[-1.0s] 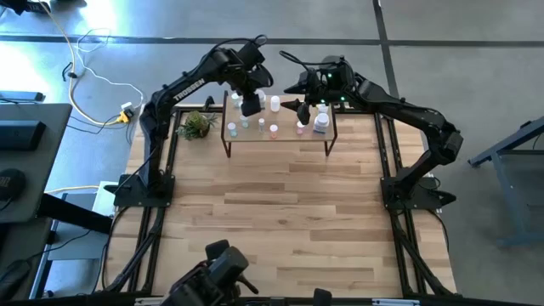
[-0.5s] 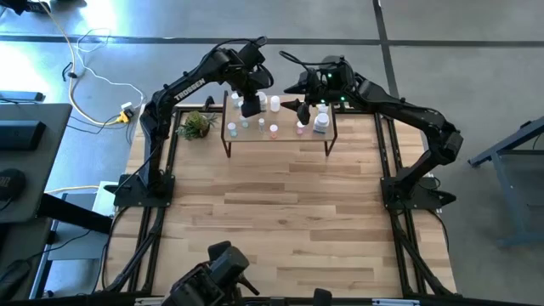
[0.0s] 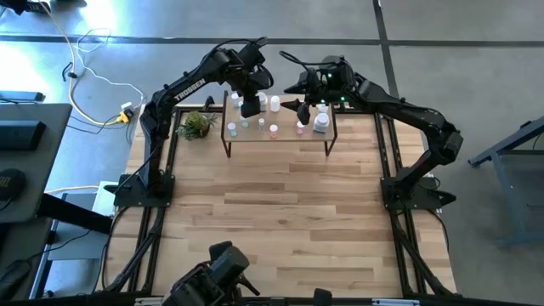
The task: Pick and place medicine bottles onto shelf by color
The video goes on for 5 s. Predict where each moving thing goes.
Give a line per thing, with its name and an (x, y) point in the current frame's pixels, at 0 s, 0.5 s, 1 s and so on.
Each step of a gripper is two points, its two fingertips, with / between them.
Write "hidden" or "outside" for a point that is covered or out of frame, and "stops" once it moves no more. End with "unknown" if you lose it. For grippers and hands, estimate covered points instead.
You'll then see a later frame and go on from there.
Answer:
robot's left gripper: (258, 97)/(258, 104) (258, 102)/(258, 109) (256, 100)/(257, 109) (258, 101)/(258, 111) (253, 94)/(255, 105) (253, 102)/(255, 112) (259, 126)/(258, 137) (232, 140)/(231, 153) (213, 161)/(212, 172) (211, 165)/(209, 175) (212, 166)/(211, 175)
robot's right gripper: (281, 104)/(284, 93) (281, 104)/(284, 93) (281, 104)/(284, 93) (281, 104)/(284, 93) (281, 104)/(284, 93) (280, 105)/(284, 95) (275, 109)/(280, 100) (269, 107)/(274, 99) (264, 109)/(268, 102) (276, 101)/(279, 93) (307, 104)/(308, 94)

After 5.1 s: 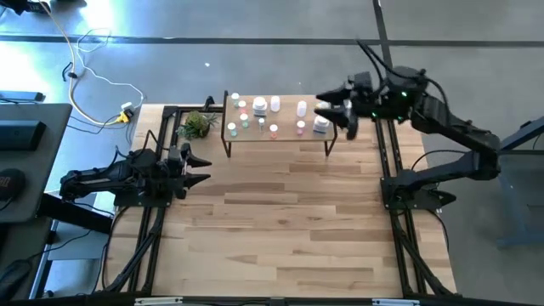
robot's left gripper: (212, 166)/(212, 176) (213, 167)/(212, 178) (213, 167)/(212, 176) (211, 159)/(212, 169) (210, 155)/(210, 165) (215, 160)/(214, 169) stops
robot's right gripper: (313, 109)/(314, 98) (326, 142)/(327, 128) (345, 154)/(344, 143) (353, 161)/(352, 150) (348, 164)/(348, 155) (346, 166)/(346, 157) (343, 172)/(344, 163) stops

